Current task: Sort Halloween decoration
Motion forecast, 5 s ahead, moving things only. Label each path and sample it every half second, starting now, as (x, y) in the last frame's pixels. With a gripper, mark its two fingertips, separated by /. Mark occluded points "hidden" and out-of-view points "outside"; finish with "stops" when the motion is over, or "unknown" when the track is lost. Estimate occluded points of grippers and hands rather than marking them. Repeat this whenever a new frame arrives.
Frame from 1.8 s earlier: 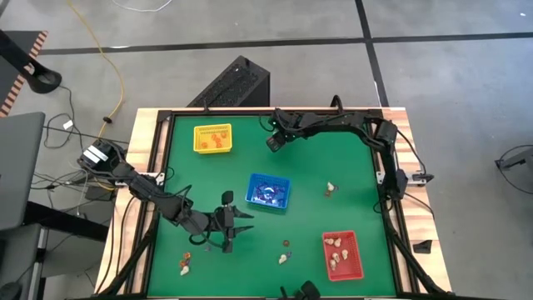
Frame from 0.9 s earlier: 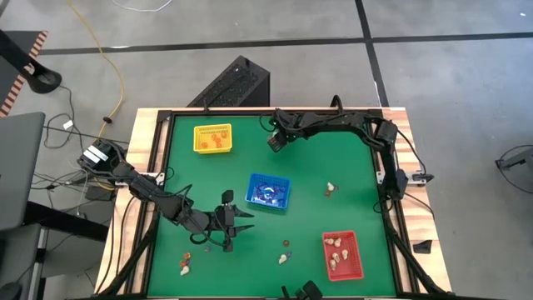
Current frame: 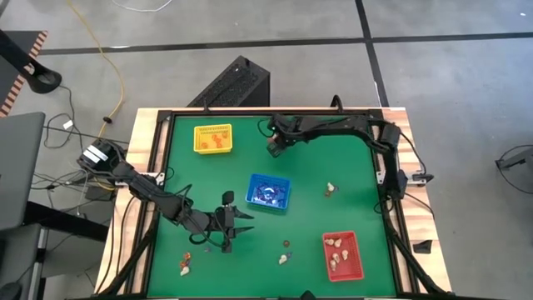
robot's left gripper: (254, 219)/(254, 227) (231, 199)/(233, 206) (223, 187)/(226, 194) (221, 186)/(225, 193) (224, 196)/(226, 203) (213, 241)/(214, 248) (193, 256)/(196, 263) (177, 220)/(180, 226) (175, 211)/(177, 221) (168, 208)/(170, 219) (172, 209)/(175, 220)
robot's right gripper: (279, 142)/(283, 139) (257, 153)/(260, 148) (217, 145)/(221, 141) (216, 143)/(221, 136) (257, 151)/(260, 140) (309, 196)/(307, 182) (318, 235)/(314, 220) (312, 247)/(307, 231) (305, 233)/(302, 217) (304, 228)/(302, 213) (305, 228)/(302, 213)

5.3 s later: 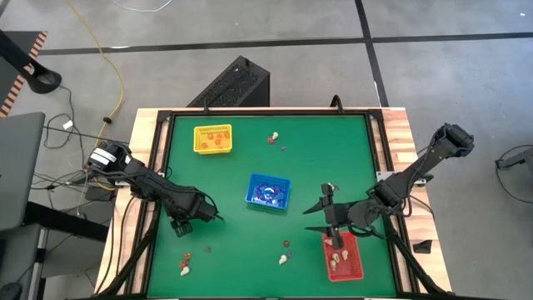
small white skull: hidden hidden hidden hidden (287, 239) (329, 252) (339, 260) stops
robot's left gripper: (164, 211)/(168, 221) (170, 213)/(173, 222) (173, 217)/(174, 221) (198, 223)/(200, 228) (280, 232)/(280, 237) (338, 253)/(338, 259) (343, 247)/(342, 257) (334, 245)/(332, 258) (295, 244)/(293, 259) (241, 243)/(243, 257) (216, 249)/(218, 262)
robot's right gripper: (306, 229)/(304, 214) (306, 229)/(304, 214) (306, 229)/(304, 214) (310, 231)/(307, 216) (322, 236)/(320, 221) (325, 222)/(324, 207) (326, 213)/(326, 199) (324, 208)/(325, 194) (319, 208)/(321, 194) (318, 213)/(319, 199) (315, 215)/(316, 201)

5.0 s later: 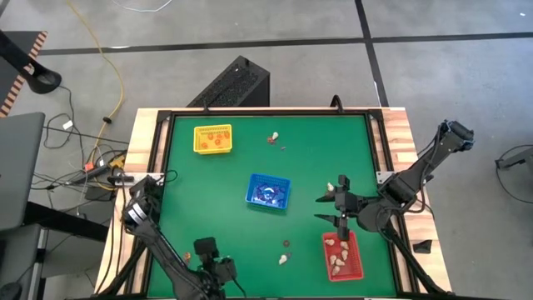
robot's left gripper: (216, 249)/(218, 262) (211, 229)/(217, 241) (205, 243)/(209, 254) (204, 245)/(208, 256) (207, 246)/(209, 256) (208, 250)/(209, 253) (212, 247)/(212, 247) (255, 216)/(255, 216) (268, 193)/(268, 195) (254, 183)/(257, 190) (243, 198)/(244, 206)
robot's right gripper: (315, 215)/(316, 201) (314, 216)/(315, 201) (316, 219)/(317, 204) (317, 220)/(317, 206) (317, 221)/(317, 207) (317, 221)/(317, 207) (317, 221)/(317, 206) (313, 214)/(314, 200) (313, 211)/(314, 197) (312, 205)/(315, 192) (290, 168)/(294, 158)

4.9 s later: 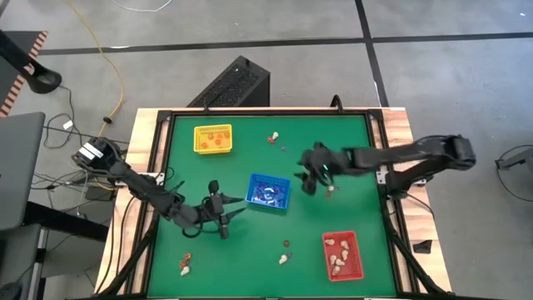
tiny purple bat: (283, 148) hidden hidden hidden hidden (272, 187) stops
robot's left gripper: (244, 200)/(246, 208) (242, 195)/(243, 203) (245, 195)/(246, 202) (245, 196)/(245, 204) (238, 194)/(238, 201) stops
robot's right gripper: (294, 174)/(298, 164) (282, 151)/(287, 142) (280, 149)/(286, 141) (283, 147)/(284, 146) (274, 158)/(274, 158) (270, 185)/(271, 182) (300, 195)/(303, 189) (324, 192)/(333, 185) (327, 189)/(336, 183) (326, 189)/(329, 187) (306, 196)/(308, 194)

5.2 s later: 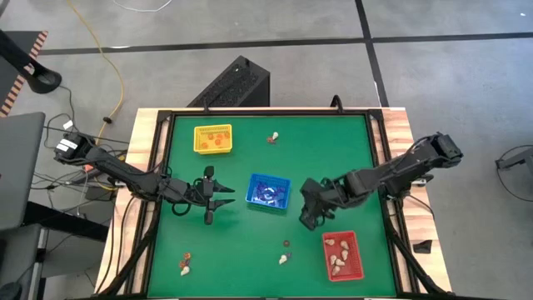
tiny purple bat: hidden hidden (335, 191) hidden hidden hidden hidden hidden hidden hidden (271, 191)
robot's left gripper: (235, 192)/(235, 199) (235, 193)/(235, 201) (236, 193)/(235, 200) (236, 193)/(235, 200) (236, 193)/(235, 200) (235, 193)/(235, 201) (235, 193)/(235, 201) (234, 194)/(234, 201) (234, 194)/(234, 201) (233, 198)/(233, 206) (204, 241)/(204, 248)
robot's right gripper: (303, 210)/(304, 208) (336, 257)/(338, 255) (342, 247)/(346, 242) (337, 225)/(343, 218) (334, 196)/(340, 191) (332, 193)/(338, 189) (333, 190)/(333, 190) (308, 180)/(308, 180) (275, 186)/(276, 184) (276, 195)/(279, 188) (279, 208)/(281, 200)

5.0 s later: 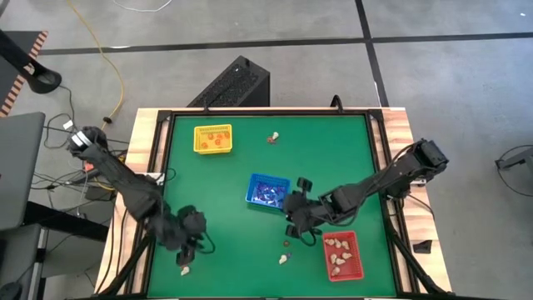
robot's left gripper: (204, 241)/(204, 248) (186, 253)/(190, 262) (186, 255)/(191, 266) (187, 254)/(191, 263) (191, 252)/(194, 260) (193, 251)/(195, 259) (192, 251)/(192, 256) (223, 245)/(224, 250) (285, 232)/(284, 238) (248, 150)/(250, 154) (214, 130)/(219, 133)
robot's right gripper: (279, 208)/(281, 200) (277, 212)/(279, 204) (277, 212)/(279, 204) (277, 212)/(279, 204) (277, 212)/(279, 204) (277, 212)/(279, 204) (277, 212)/(279, 204) (288, 207)/(290, 200) (308, 197)/(313, 190) (311, 191)/(315, 184) (309, 187)/(313, 180)

